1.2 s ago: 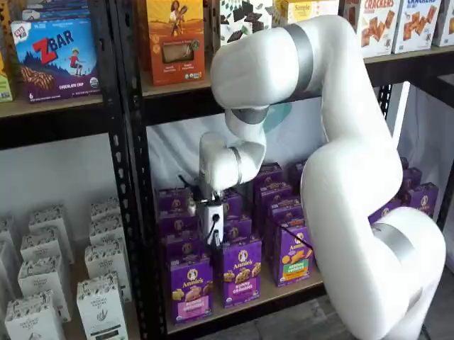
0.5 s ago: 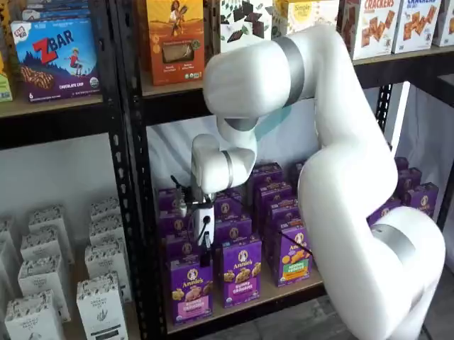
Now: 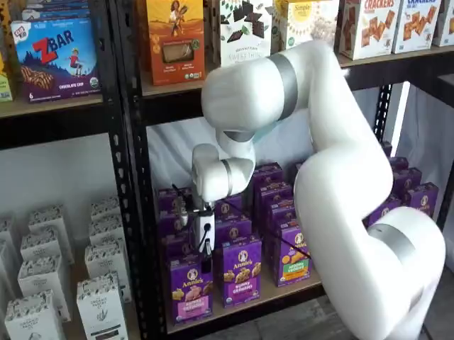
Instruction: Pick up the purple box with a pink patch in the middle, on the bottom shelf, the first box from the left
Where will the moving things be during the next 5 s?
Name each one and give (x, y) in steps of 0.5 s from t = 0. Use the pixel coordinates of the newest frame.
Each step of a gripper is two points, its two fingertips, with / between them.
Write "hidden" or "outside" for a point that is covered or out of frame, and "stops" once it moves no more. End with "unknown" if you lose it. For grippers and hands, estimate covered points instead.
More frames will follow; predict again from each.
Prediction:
purple box with pink patch: (191, 290) (191, 290) (191, 290) (191, 290) (191, 290) (191, 290) (191, 291) (192, 292) (195, 293) (200, 294) (204, 290)
white gripper with black fingers: (206, 272)/(201, 259) (204, 278)/(200, 263) (203, 283)/(199, 268) (202, 285)/(198, 270) (201, 286)/(197, 272) (200, 287)/(197, 274) (201, 286)/(198, 277) (202, 284)/(200, 277) (205, 283)/(202, 276) (210, 283)/(207, 276) (215, 278)/(212, 271)

